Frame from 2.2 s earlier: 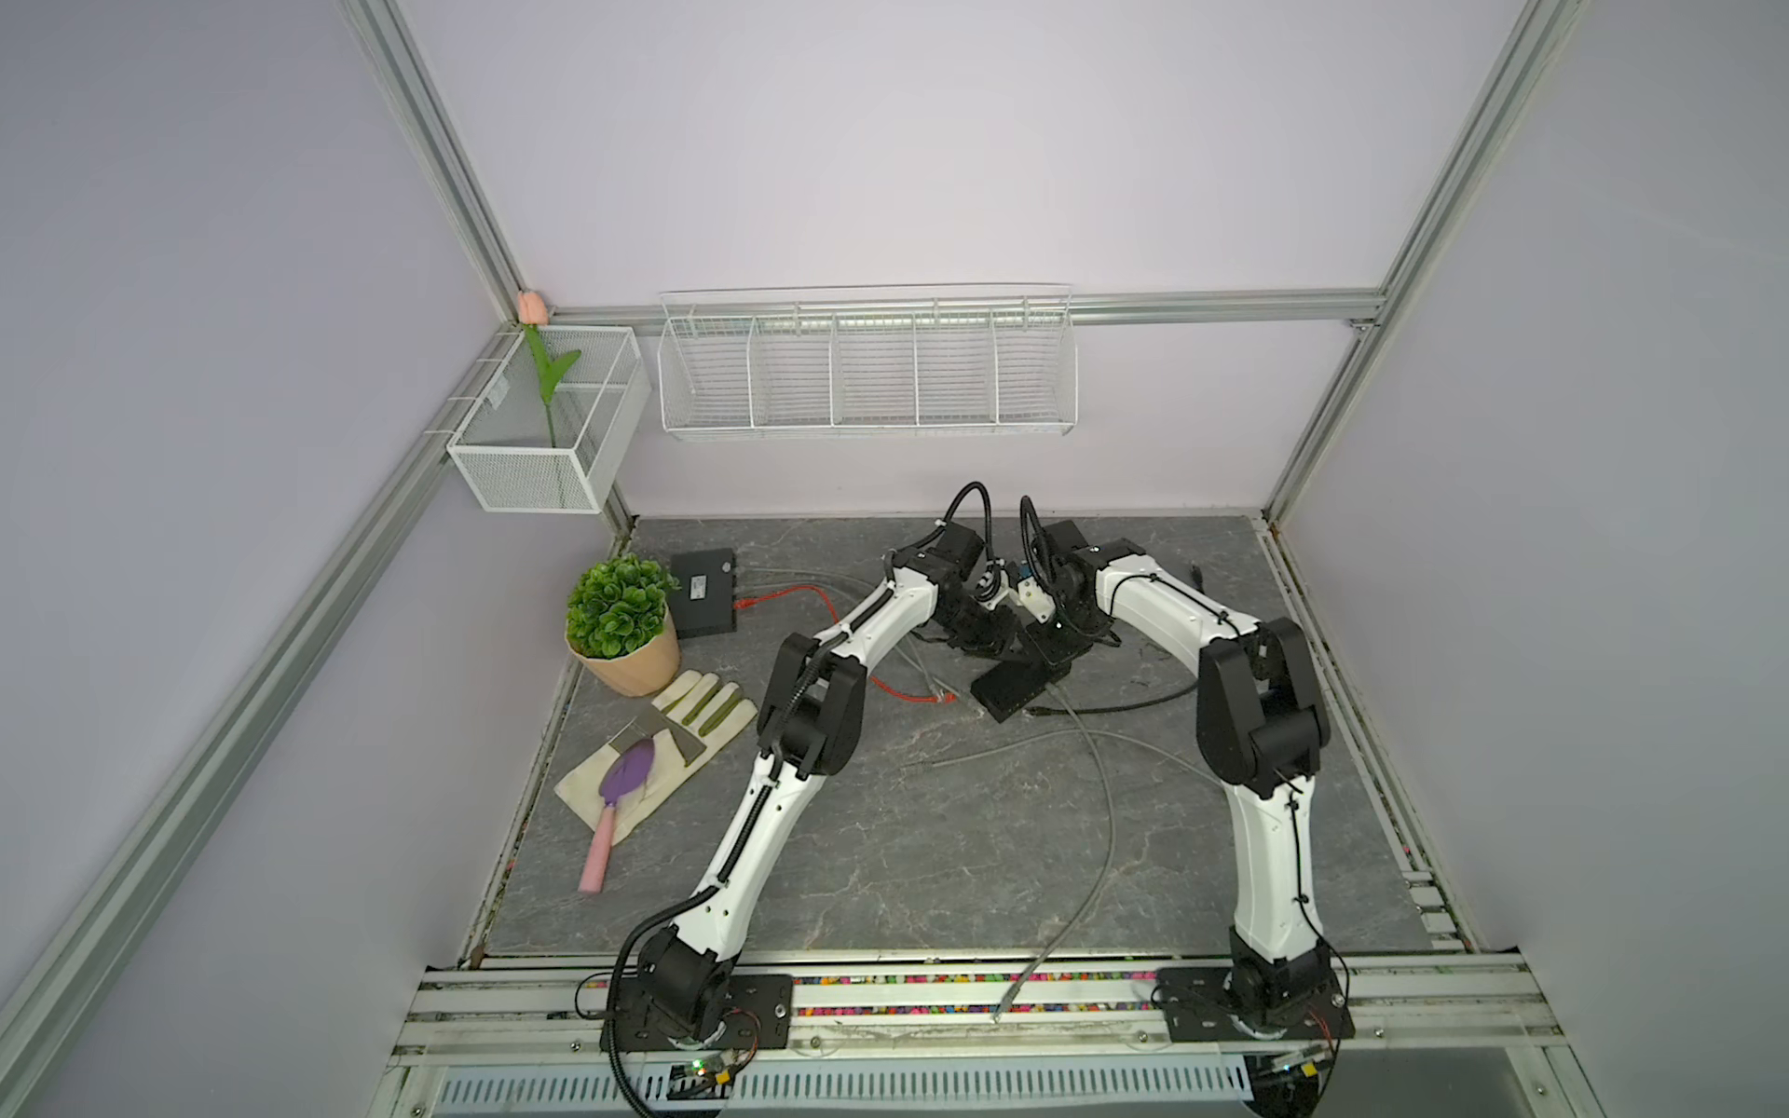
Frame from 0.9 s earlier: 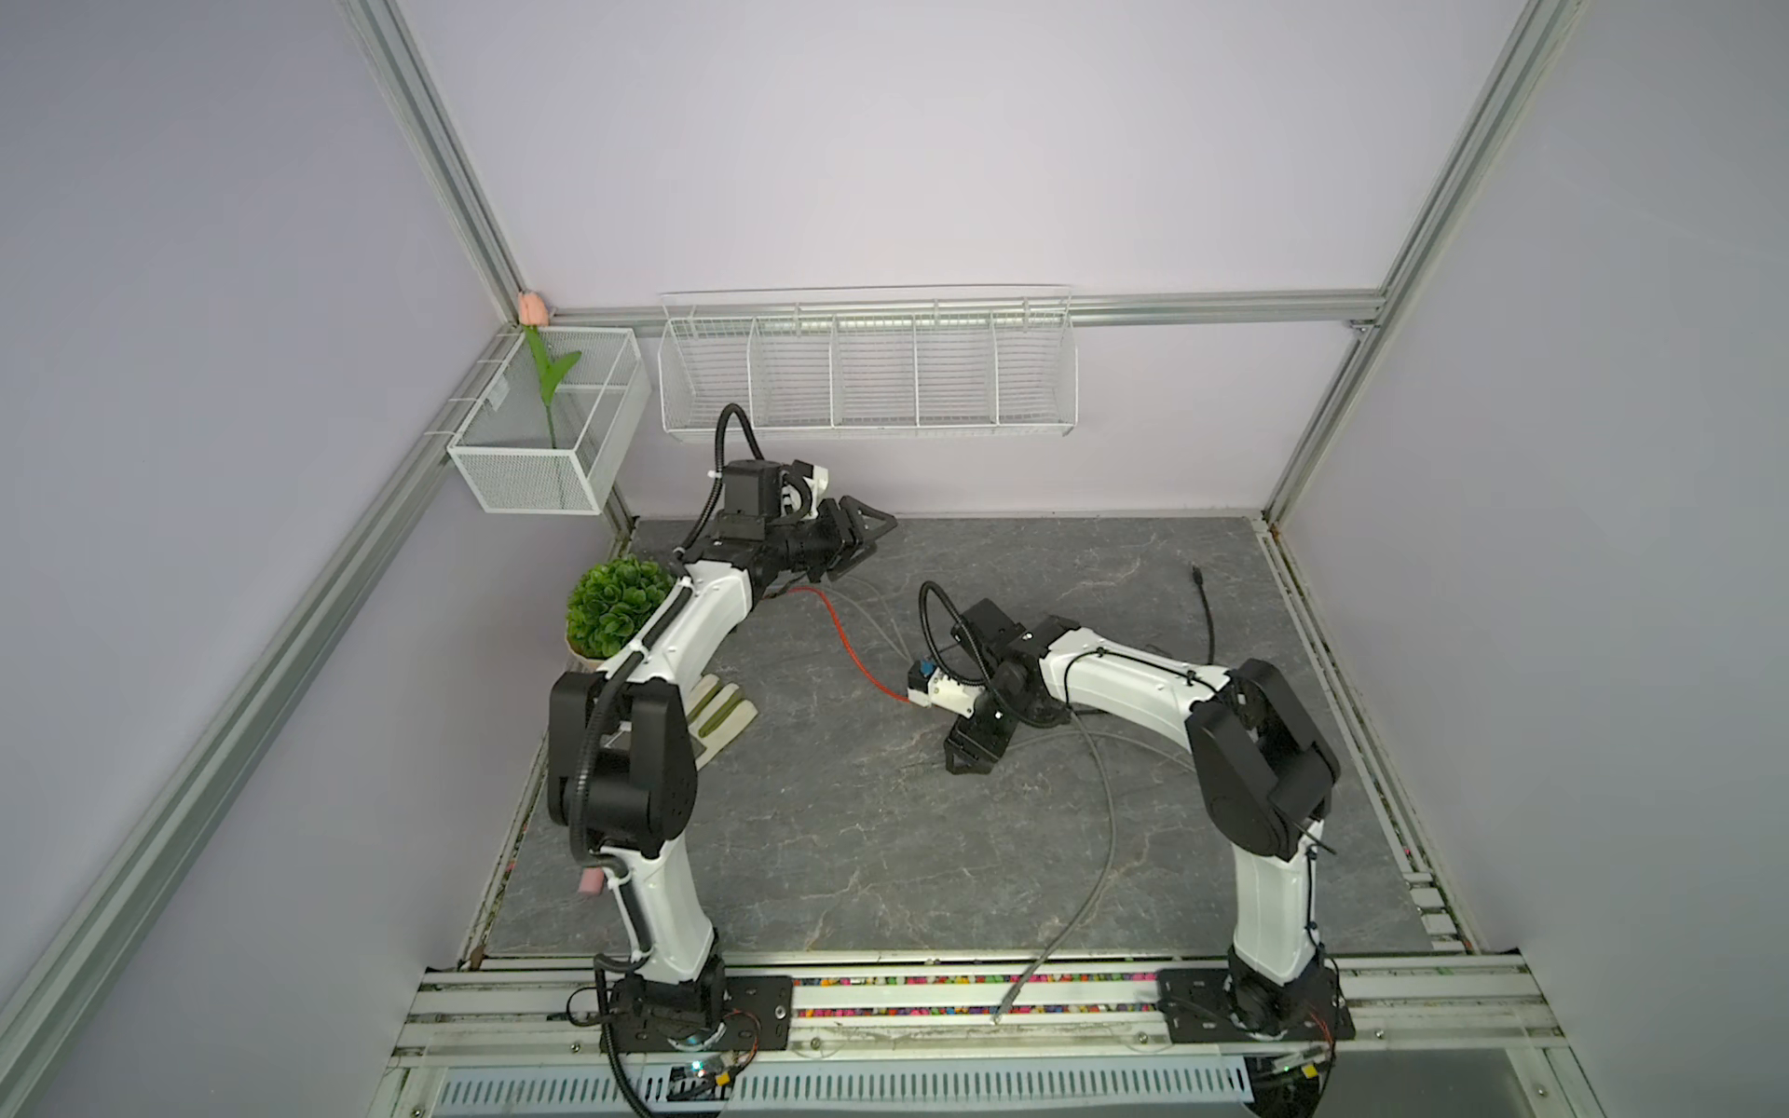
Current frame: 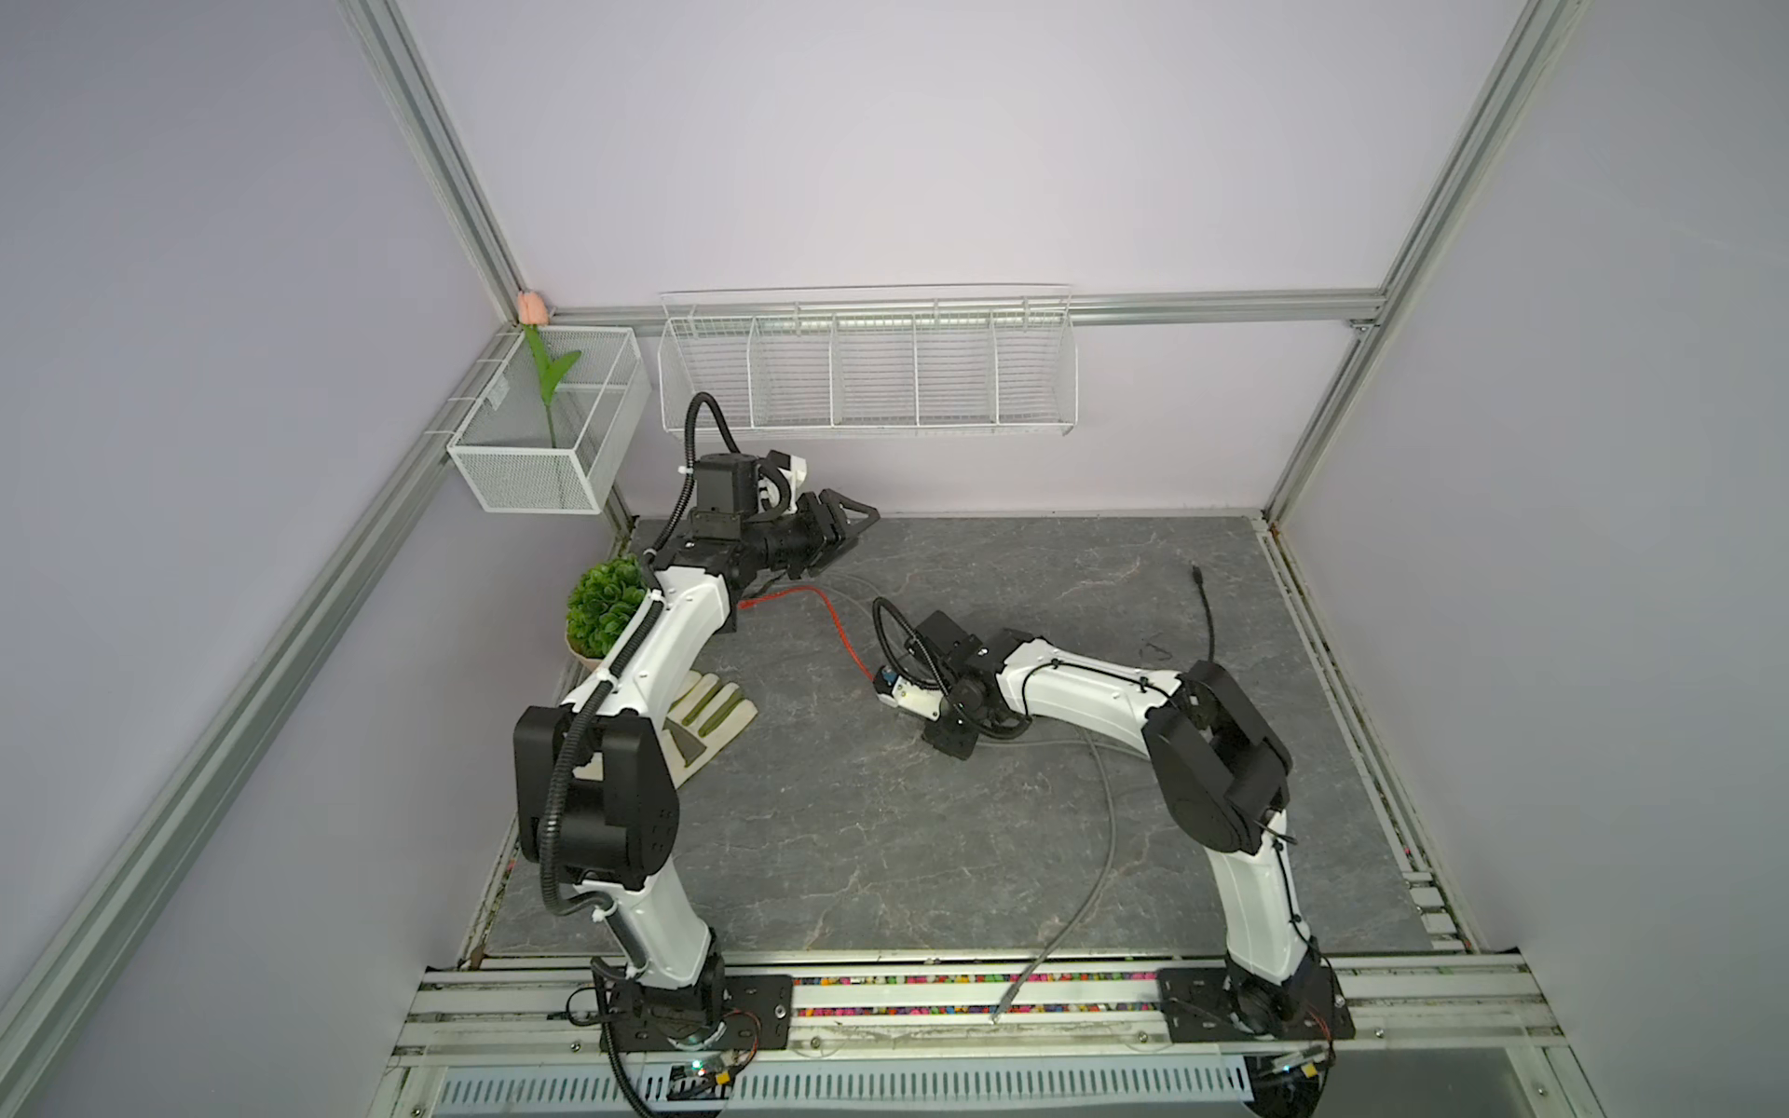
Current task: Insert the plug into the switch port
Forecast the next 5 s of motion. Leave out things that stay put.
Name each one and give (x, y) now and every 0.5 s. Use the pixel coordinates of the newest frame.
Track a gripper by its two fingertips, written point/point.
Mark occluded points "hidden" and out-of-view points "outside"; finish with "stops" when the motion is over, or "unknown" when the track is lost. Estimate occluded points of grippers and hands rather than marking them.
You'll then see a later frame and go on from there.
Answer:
grey ethernet cable: (1118, 743) (1065, 721) (1020, 704) (1054, 681) (1057, 679) (1061, 676) (1070, 674) (1065, 653) (1074, 643) (1084, 648) (1086, 655)
left gripper: (881, 511)/(855, 539) (864, 442)/(844, 470) (886, 400)/(867, 425) (962, 404)/(949, 422) (976, 425)/(970, 436) (985, 440)/(980, 451) (978, 457)/(975, 468) (974, 451)/(971, 460) (979, 438)/(977, 447) (996, 443)/(993, 452) (997, 446)/(994, 457)
right gripper: (934, 743)/(945, 752) (992, 593)/(1001, 595) (1012, 573)/(1020, 573) (1040, 572)/(1049, 572) (1041, 571)/(1049, 571) (1026, 568)/(1036, 572) (986, 544)/(1003, 567) (1056, 465)/(1052, 498) (1061, 444)/(1054, 465) (1003, 467)/(1008, 481) (1004, 468)/(1007, 480)

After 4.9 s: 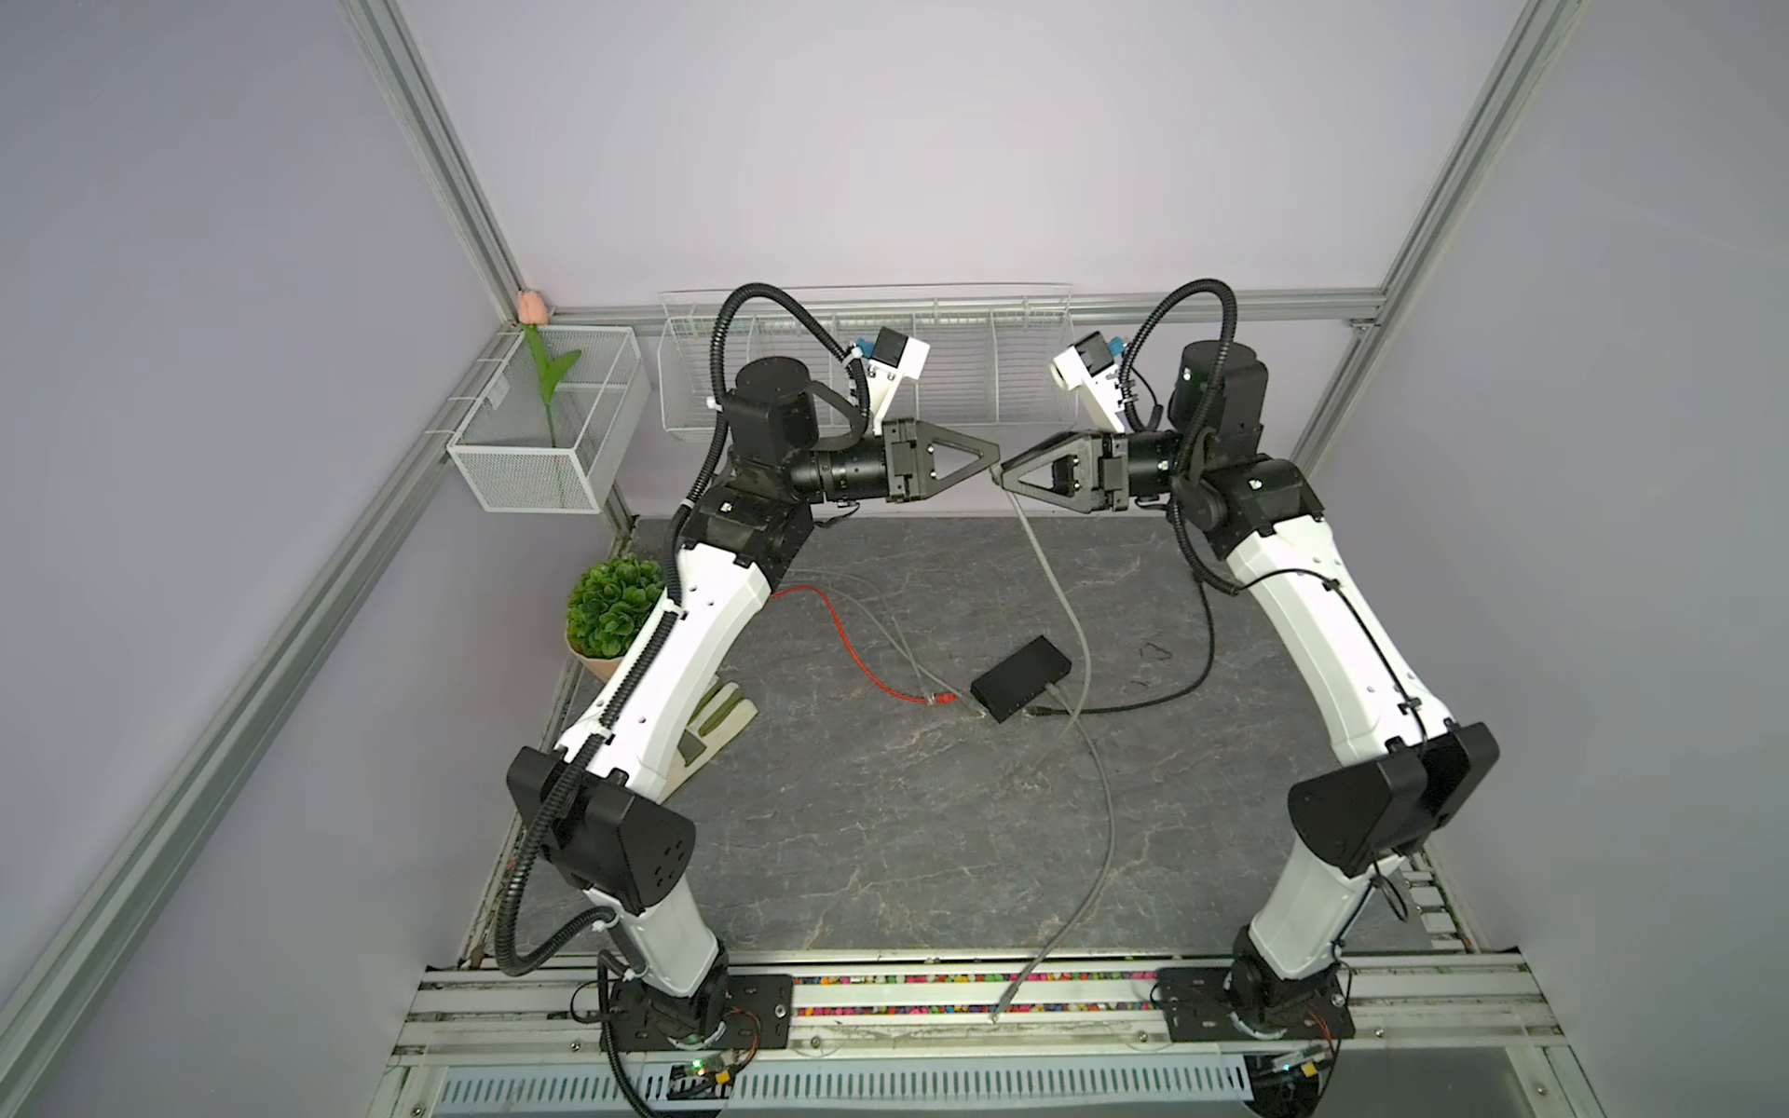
grey ethernet cable: (1084, 657) (1094, 650) (1205, 640) (1249, 819) (1201, 833) (1173, 854) (1171, 854) (1169, 849) stops
grey ethernet cable: (1107, 855) (1107, 855) (1107, 855) (1107, 855) (1107, 855) (1107, 855) (1125, 844) (1138, 836) stops
left gripper: (1001, 447)/(998, 458) (982, 440)/(980, 449) (950, 433)/(948, 442) (978, 545)/(973, 553) (970, 589)/(964, 597) (963, 615)/(957, 623) (966, 612)/(961, 620) (973, 616)/(968, 624) (982, 633)/(976, 641) (992, 650)/(984, 658) (997, 658)/(988, 667)
right gripper: (1001, 470)/(1003, 481) (1019, 464)/(1022, 475) (1143, 450)/(1149, 461) (1107, 690)/(1115, 696) (1056, 713)/(1065, 719) (1031, 727)/(1040, 732) stops

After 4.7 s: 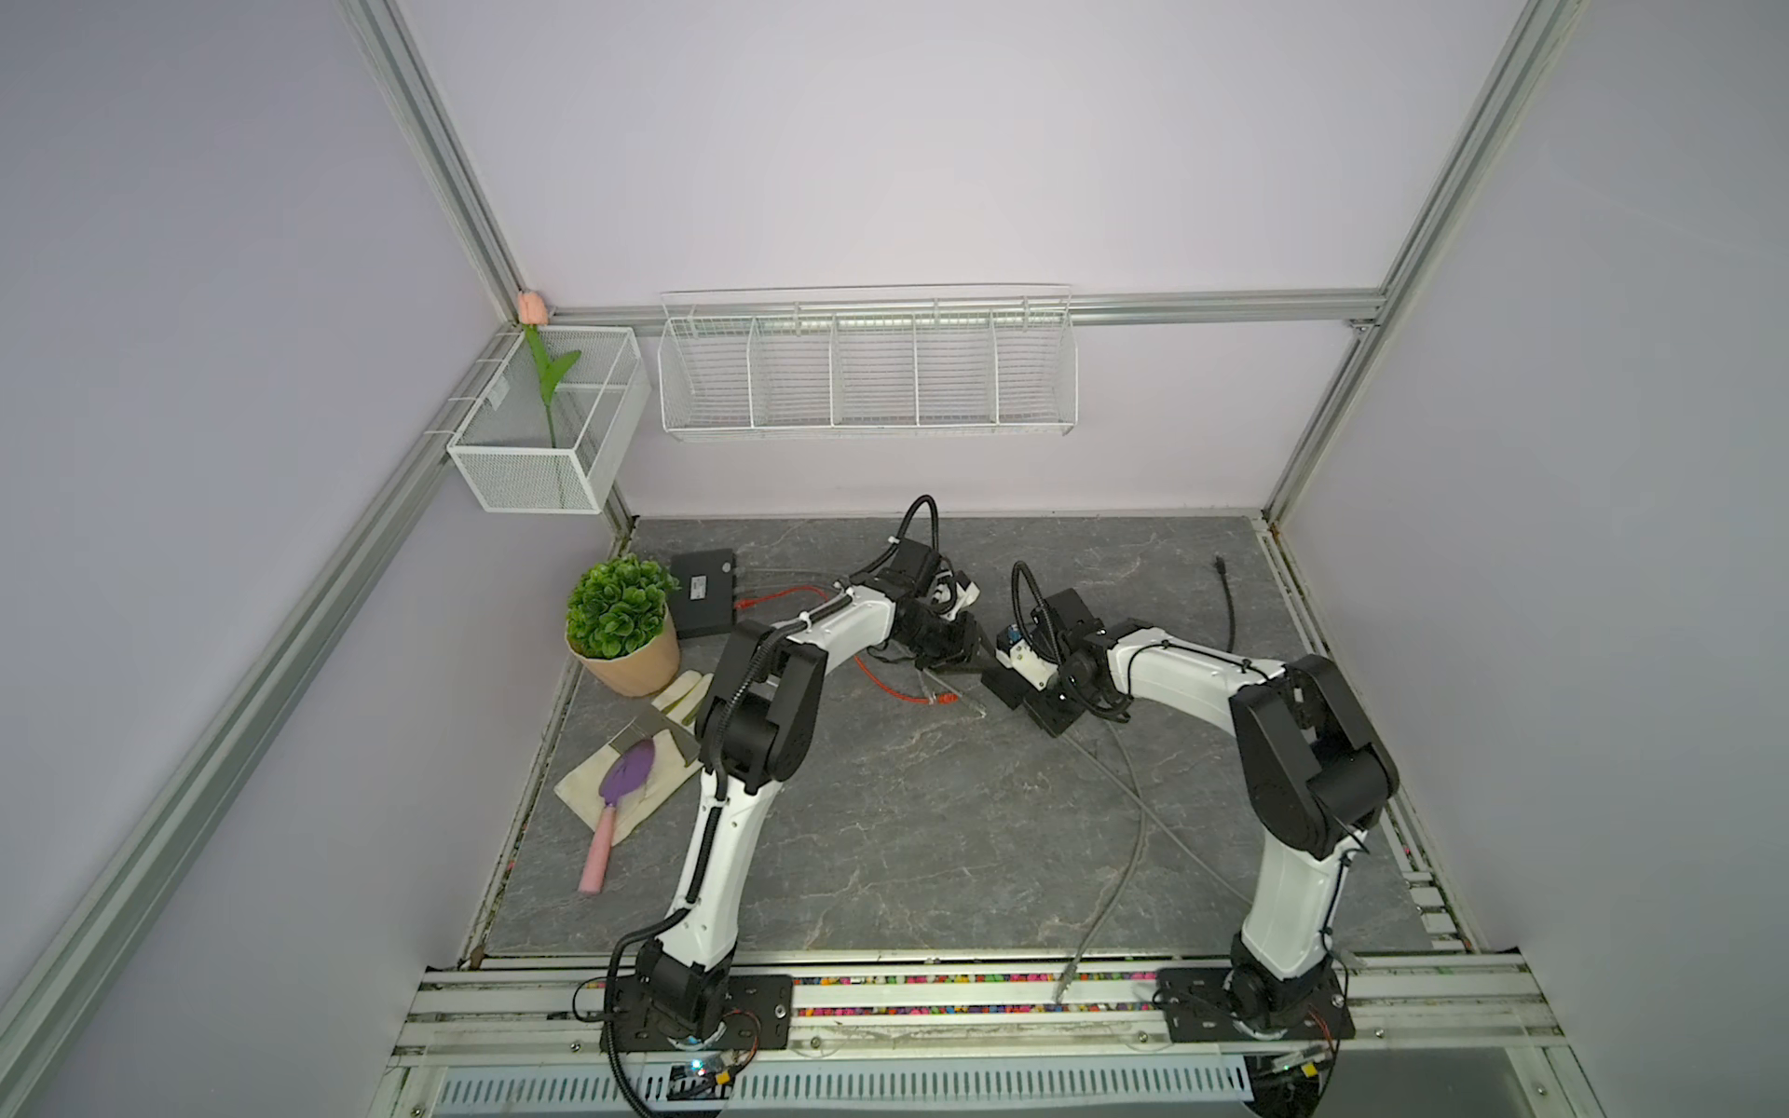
right gripper: (1040, 724)/(1048, 729) (1042, 722)/(1051, 727) (1040, 717)/(1049, 722) (1036, 710)/(1044, 715) (1031, 704)/(1039, 709) (1029, 702)/(1037, 707) (1027, 692)/(1042, 700) (1027, 682)/(1049, 693) (1032, 696)/(1051, 706) (1038, 710)/(1053, 719) (1040, 714)/(1052, 722)

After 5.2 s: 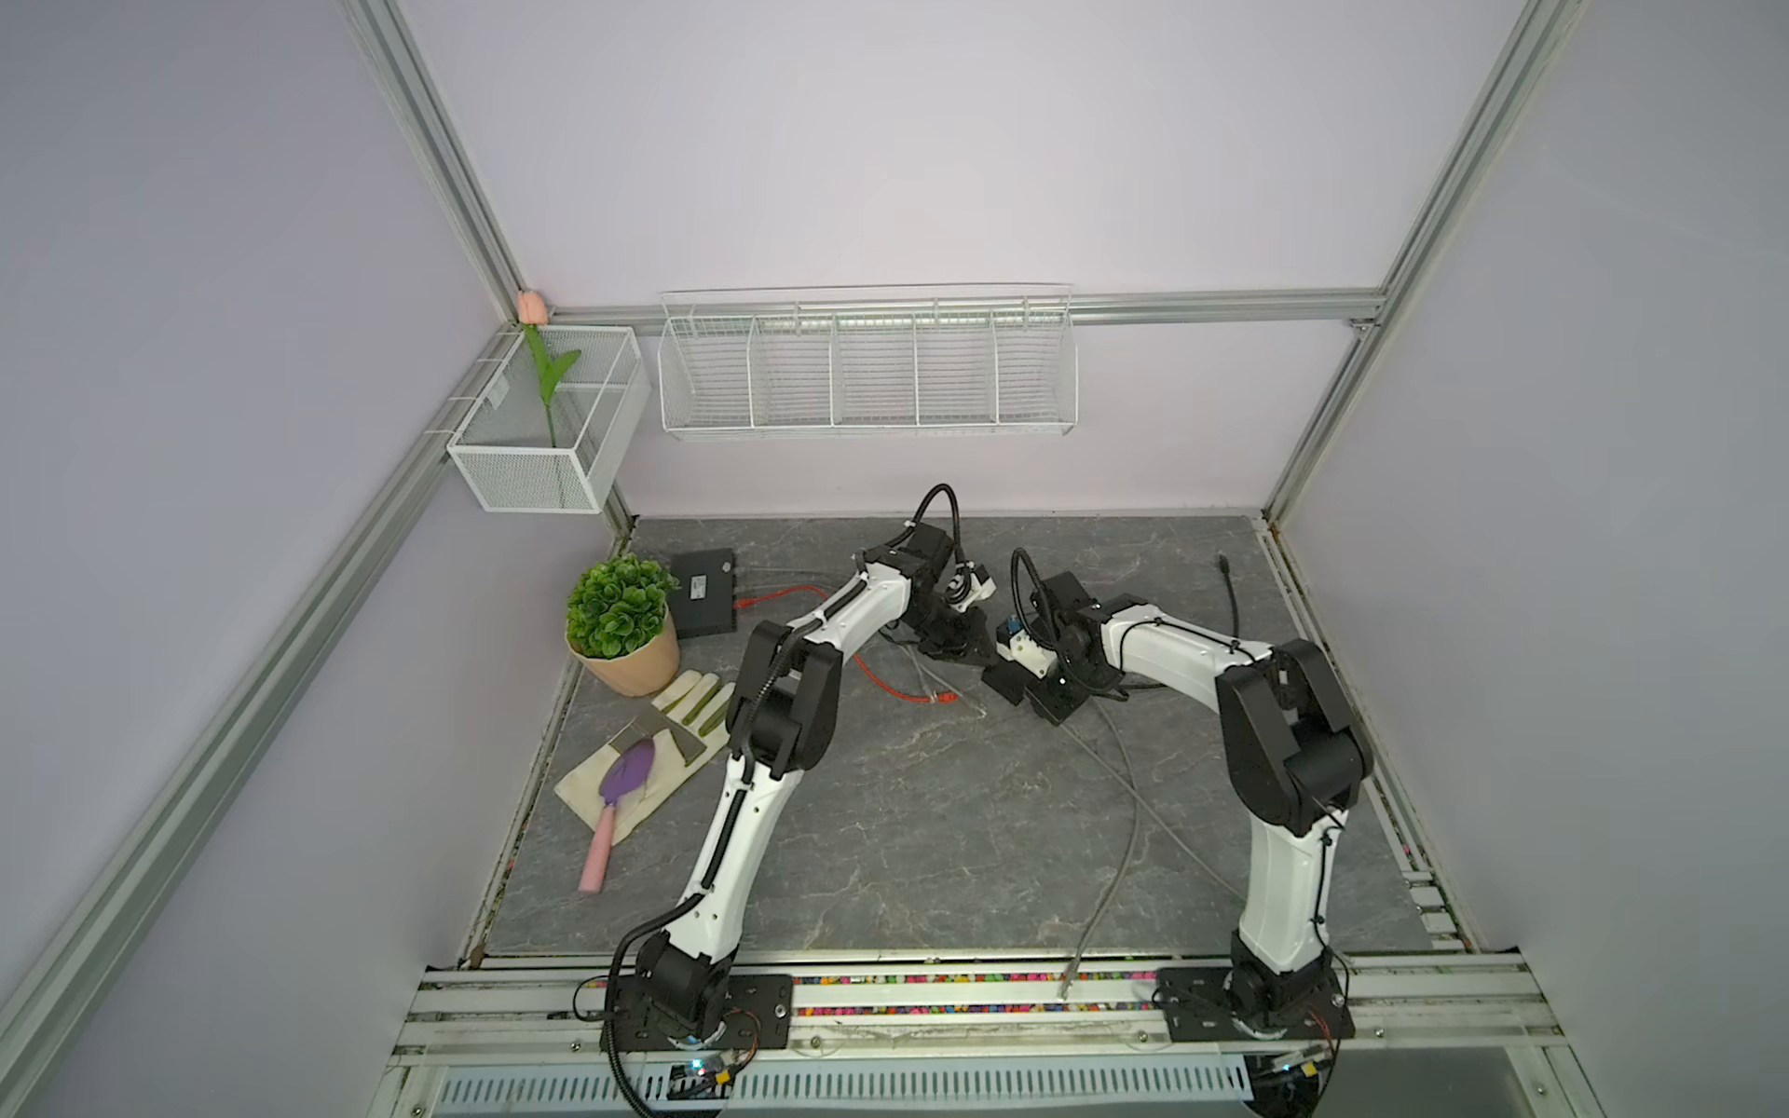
small black network switch: (1026, 662) (1018, 657) (993, 640) (989, 634) (989, 634) (989, 634) (991, 634) (1007, 632) (1032, 630) (1040, 632) (1048, 632)
grey ethernet cable: (1135, 830) (1127, 826) (1101, 814) (1093, 811) (1093, 811) (1093, 811) (1093, 811) (1101, 808) (1127, 803) (1160, 797) (1188, 791)
black ethernet cable: (1194, 676) (1190, 676) (1178, 673) (1174, 671) (1174, 671) (1174, 671) (1177, 686) (1189, 737) (1226, 807) (1256, 818) (1245, 789)
left gripper: (1001, 654)/(992, 662) (984, 646)/(976, 654) (935, 608)/(927, 616) (933, 574)/(928, 582) (951, 580)/(946, 589) (963, 587)/(957, 595) (964, 588)/(959, 597) (966, 583)/(960, 591) (968, 565)/(963, 574) (967, 549)/(962, 557) (961, 538)/(956, 547)
right gripper: (1040, 713)/(1051, 721) (1025, 698)/(1038, 707) (995, 666)/(1013, 677) (1037, 656)/(1058, 671) (1086, 676)/(1106, 694) (1079, 686)/(1101, 702) (1082, 685)/(1099, 696) (1096, 699)/(1107, 705) (1135, 731)/(1146, 733) (1162, 728)/(1173, 728) (1147, 681)/(1158, 681)

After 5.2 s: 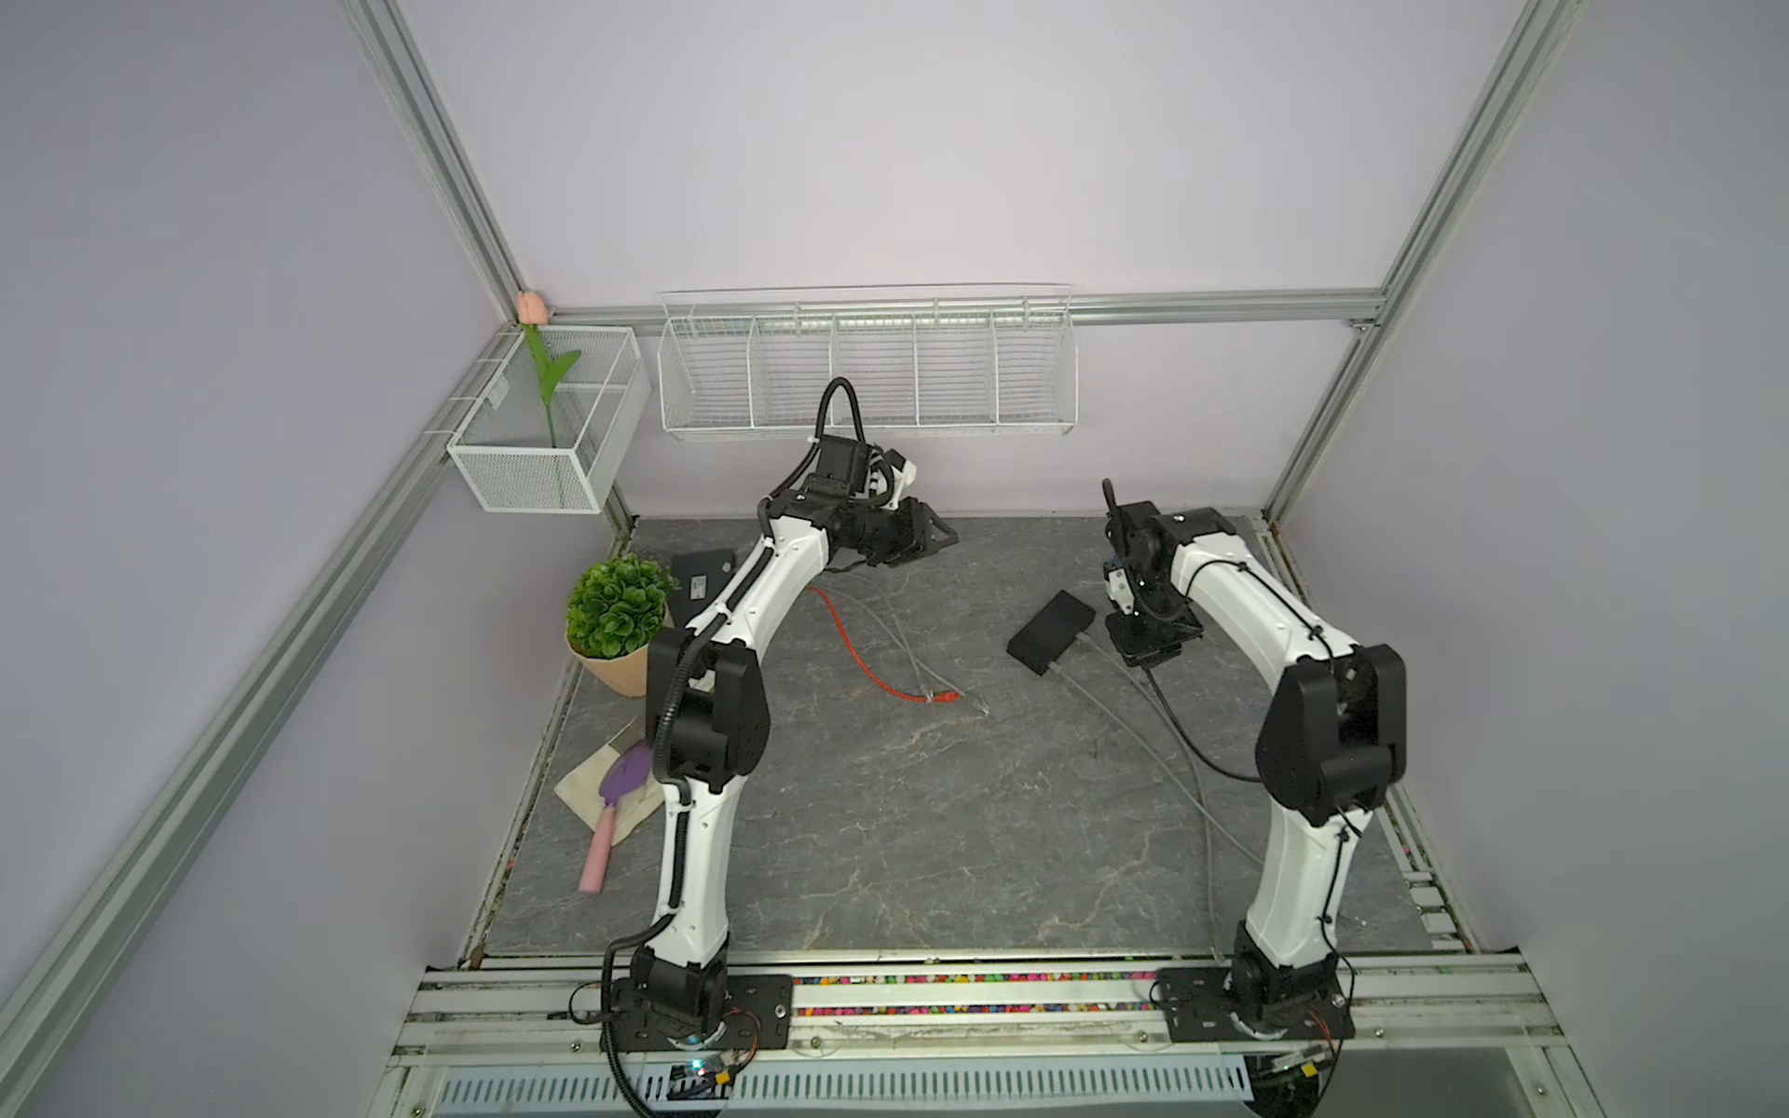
black ethernet cable: (1241, 777) (1132, 811) (1135, 822) (1128, 819) (1124, 814) (1081, 773) (1049, 755) (1037, 749) (1031, 747) (1024, 750) (1016, 754)
left gripper: (959, 534)/(953, 542) (931, 531)/(925, 542) (925, 537)/(920, 548) (914, 544)/(908, 552) (909, 538)/(903, 549) (908, 490)/(905, 501) (930, 500)/(927, 511) (956, 535)/(947, 555) (953, 557)/(945, 576) (953, 567)/(946, 581) (953, 577)/(947, 586)
right gripper: (1140, 662)/(1152, 662) (1040, 752)/(1051, 755) (1032, 749)/(1043, 752) (1006, 730)/(1017, 731) (996, 716)/(1007, 718) (991, 634)/(997, 644) (974, 611)/(979, 620) (964, 607)/(969, 615) stops

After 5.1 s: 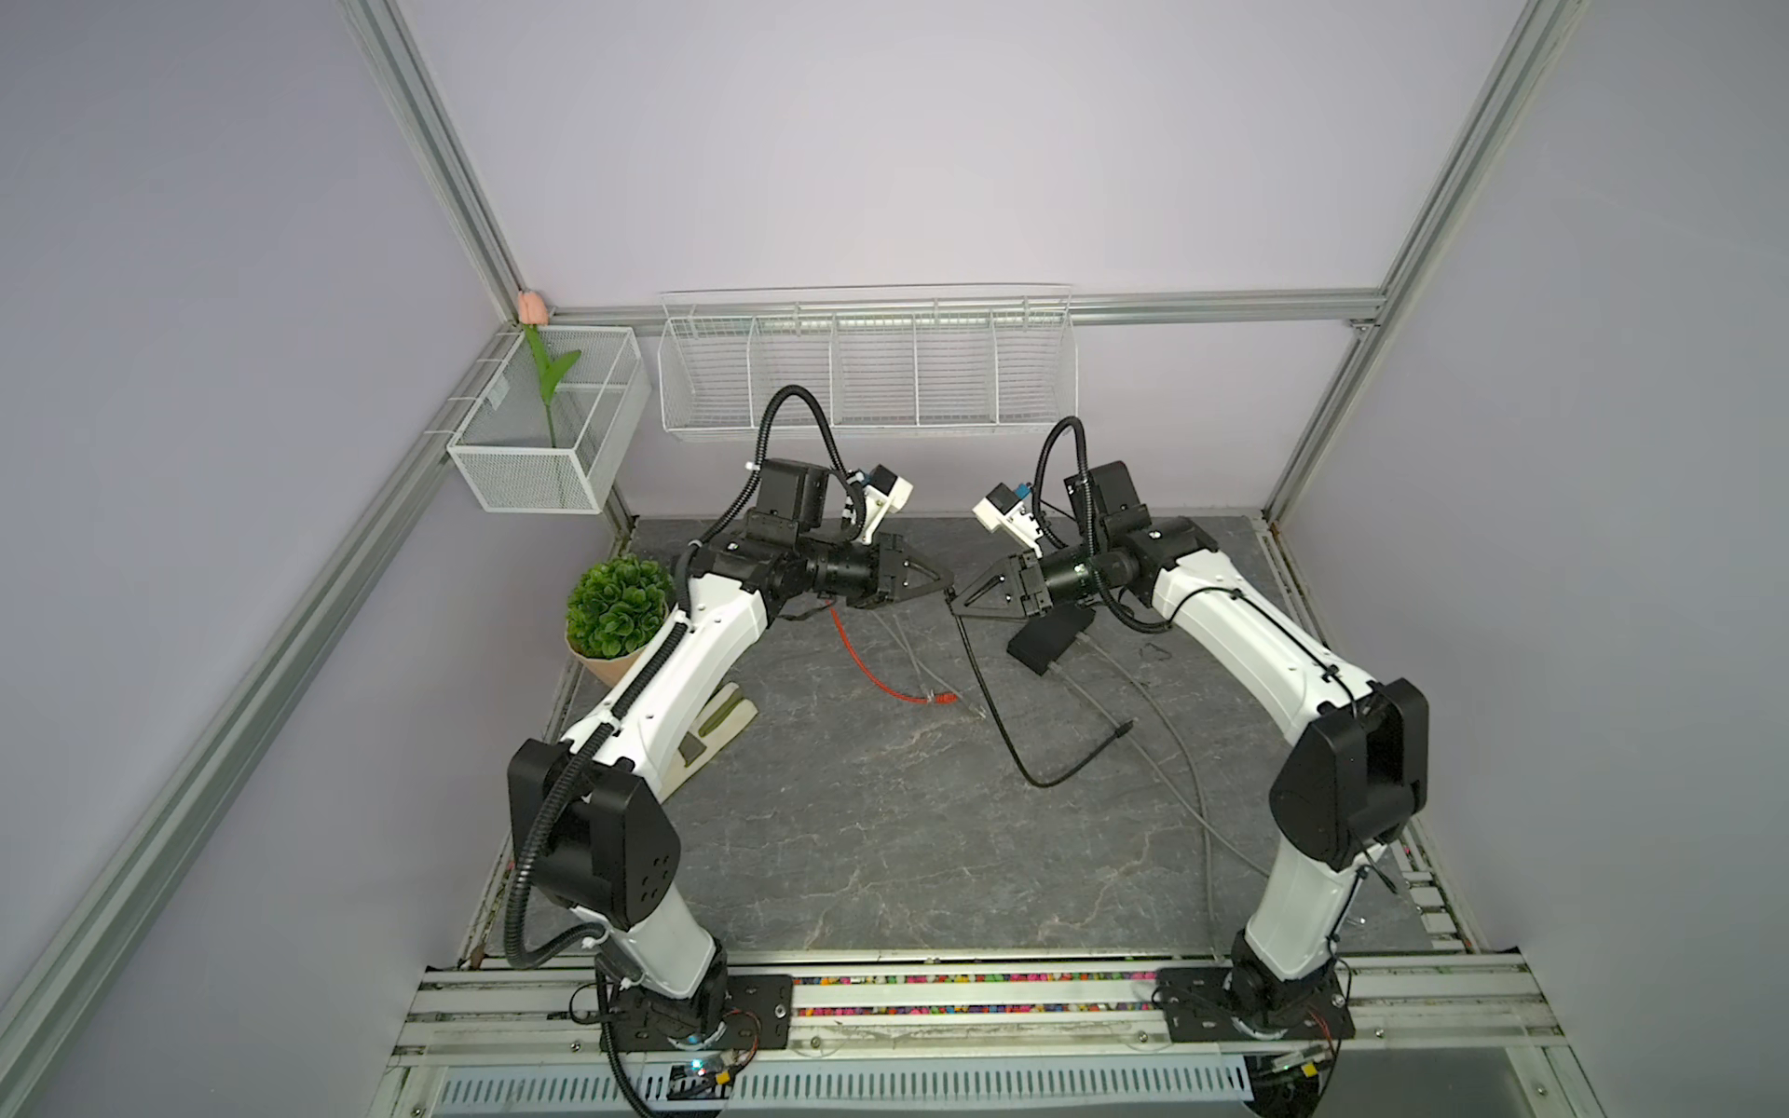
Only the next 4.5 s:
black ethernet cable: (1015, 755) (1007, 747) (1003, 743) (1003, 742) (1004, 741) (1068, 719) (1210, 667) (1214, 717) (1237, 750) (1261, 783)
left gripper: (953, 579)/(948, 587) (939, 575)/(934, 583) (932, 569)/(926, 578) (929, 566)/(923, 574) (928, 565)/(922, 574) (923, 556)/(915, 573) (913, 539)/(905, 555) (936, 565)/(928, 578) (949, 579)/(940, 591) (962, 593)/(953, 604)
right gripper: (953, 601)/(959, 615) (957, 603)/(969, 619) (935, 600)/(949, 617) (922, 596)/(936, 613) (923, 598)/(934, 612) (991, 589)/(1000, 598) (1140, 565)/(1151, 568) (1113, 612)/(1124, 615) (1121, 645)/(1132, 650) (1129, 679)/(1140, 685)

